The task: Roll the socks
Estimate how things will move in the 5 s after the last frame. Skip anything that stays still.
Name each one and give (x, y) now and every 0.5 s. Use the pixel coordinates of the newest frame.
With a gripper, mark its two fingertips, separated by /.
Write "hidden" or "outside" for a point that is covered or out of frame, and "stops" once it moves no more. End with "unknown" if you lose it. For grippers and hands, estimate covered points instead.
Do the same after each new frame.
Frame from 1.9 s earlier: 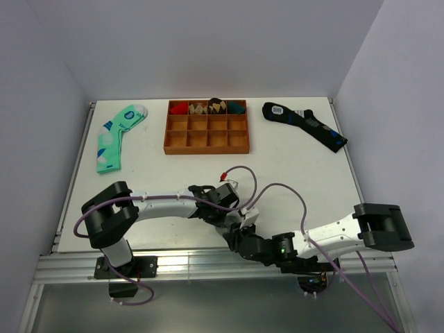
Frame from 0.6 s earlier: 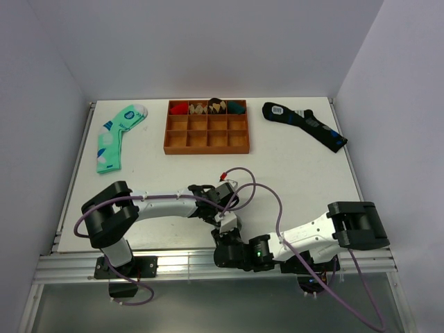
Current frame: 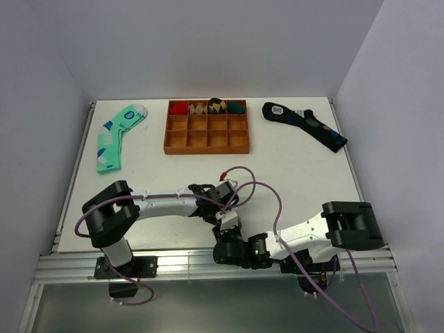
robot's left gripper: (220, 224)/(220, 224) (220, 224)/(220, 224) (220, 224)/(220, 224) (220, 223)/(221, 223) (212, 212)/(215, 213) (213, 211)/(217, 211) (218, 214)/(223, 215) (215, 216)/(221, 217) (216, 218)/(222, 219) (218, 218)/(224, 220) (225, 217)/(226, 217)
robot's right gripper: (216, 235)/(223, 231) (220, 234)/(227, 230) (220, 232)/(227, 229) (223, 231)/(225, 230) (223, 229)/(226, 228) (227, 227)/(229, 227) stops

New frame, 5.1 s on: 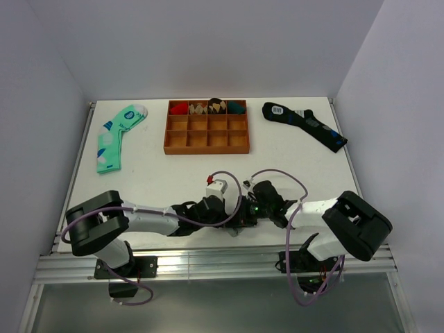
grey sock: (232, 226) (234, 225) (234, 225) hidden hidden hidden hidden (232, 225) (231, 224) (224, 220) (221, 217)
robot's left gripper: (227, 217)/(227, 217) (226, 216)/(226, 216) (223, 216)/(223, 216) (222, 217)/(222, 217) (221, 217)/(221, 217) (221, 217)/(221, 217) (221, 217)/(221, 217) (223, 218)/(223, 218) (220, 221)/(223, 221) (208, 218)/(214, 218) (202, 216)/(210, 216)
robot's right gripper: (227, 225)/(228, 225) (233, 218)/(238, 219) (234, 217)/(238, 216) (233, 227)/(238, 226) (229, 226)/(235, 223) (224, 226)/(230, 224) (225, 230)/(230, 228) (231, 230)/(233, 230) (239, 231)/(240, 231) (227, 222)/(228, 222) (224, 219)/(224, 219)

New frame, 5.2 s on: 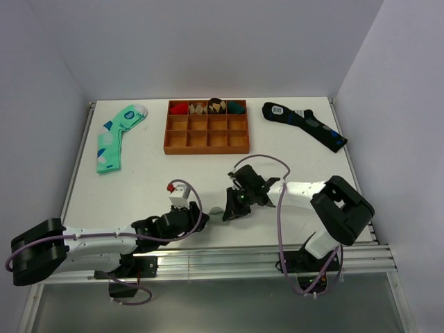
grey sock: (219, 216) (222, 216) (223, 216) (224, 216) (224, 216) (225, 216) (228, 216) (231, 216) (230, 216) (225, 216) (221, 216)
robot's left gripper: (201, 215)/(208, 216) (201, 212)/(210, 214) (207, 216)/(215, 220) (213, 214)/(221, 218) (213, 215)/(220, 219) (218, 215)/(220, 217) (222, 215)/(222, 215) (227, 213)/(227, 213) (226, 213)/(226, 213) stops
robot's right gripper: (225, 219)/(225, 219) (228, 219)/(229, 219) (230, 219)/(231, 219) (230, 219)/(231, 219) (230, 219)/(231, 219) (230, 219)/(231, 219) (232, 218)/(236, 218) (235, 207)/(241, 207) (236, 208)/(241, 207) (228, 213)/(234, 210) (223, 224)/(229, 219)

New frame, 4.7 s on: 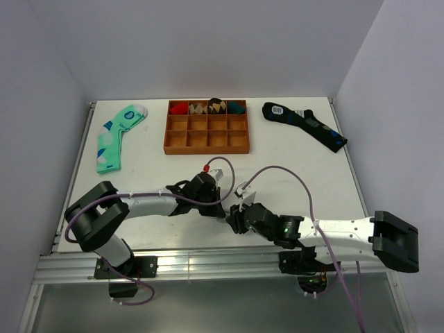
robot's left gripper: (223, 215)/(223, 215) (222, 217)/(222, 217) (215, 219)/(215, 219) (213, 219)/(213, 219) (210, 220)/(210, 220) (208, 220)/(208, 220) (206, 221)/(206, 221) (205, 221)/(206, 220) (202, 208)/(205, 206) (188, 187)/(189, 186) (174, 171)/(174, 171)
robot's right gripper: (226, 219)/(232, 216) (219, 223)/(227, 217) (215, 226)/(222, 219) (214, 228)/(220, 219) (214, 229)/(219, 220) (212, 230)/(216, 222) (208, 228)/(212, 222) (207, 227)/(210, 223) (200, 224)/(203, 220) (197, 221)/(200, 218) (209, 197)/(213, 195)

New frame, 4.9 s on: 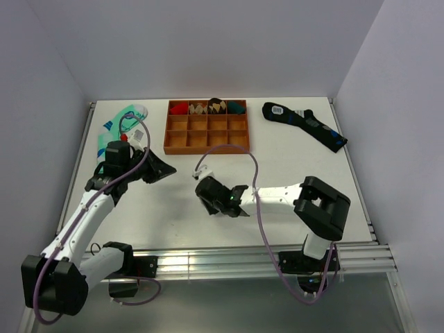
robot's right gripper: (208, 205)/(211, 203) (212, 150)/(216, 149) (232, 126)/(236, 125) (238, 127)/(241, 126) (238, 134)/(242, 133) (237, 136)/(240, 135) (237, 141)/(240, 139) (237, 145)/(240, 143) (237, 146)/(240, 144) (237, 146)/(240, 144) (231, 145)/(244, 141)

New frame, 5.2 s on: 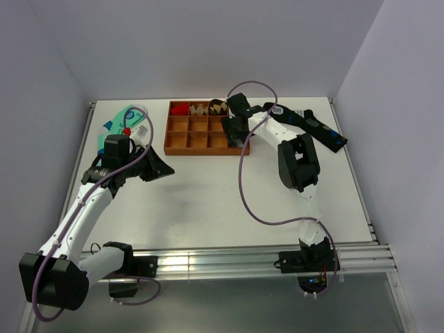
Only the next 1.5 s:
robot's left gripper: (173, 171)/(173, 171) (172, 171)/(174, 170) (160, 166)/(167, 165) (150, 168)/(163, 168)
robot's right gripper: (230, 142)/(244, 138) (230, 134)/(246, 130) (244, 129)/(267, 128) (265, 168)/(286, 167)

